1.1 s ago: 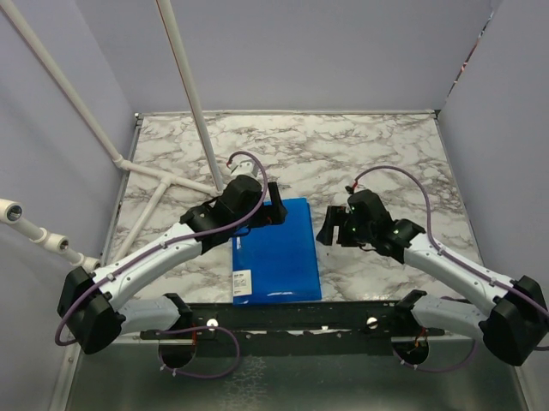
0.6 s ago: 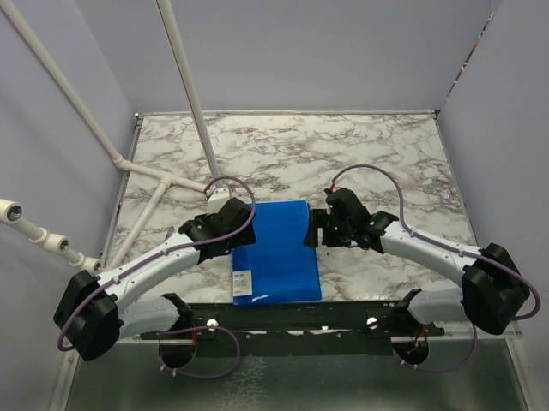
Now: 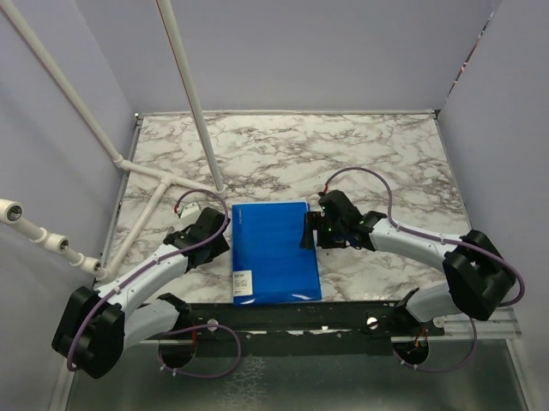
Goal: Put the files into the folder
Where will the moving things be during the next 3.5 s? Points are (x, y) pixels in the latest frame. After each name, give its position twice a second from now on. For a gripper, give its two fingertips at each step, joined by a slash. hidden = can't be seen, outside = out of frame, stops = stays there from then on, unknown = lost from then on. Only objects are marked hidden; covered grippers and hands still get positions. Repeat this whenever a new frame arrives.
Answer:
blue plastic folder: (275, 253) (275, 253) (274, 253) (278, 252) (289, 252) (294, 253) stops
robot's left gripper: (203, 254)/(221, 245) (215, 251)/(218, 249) (229, 244)/(230, 243) (234, 244)/(234, 244) (236, 242)/(240, 242) (236, 236)/(251, 235) (222, 215)/(254, 214) (209, 204)/(243, 204)
robot's right gripper: (301, 245)/(322, 244) (296, 244)/(317, 245) (291, 242)/(311, 243) (294, 240)/(314, 242) (299, 240)/(321, 241) (311, 225)/(337, 226) (342, 206)/(372, 209) (355, 203)/(386, 206)

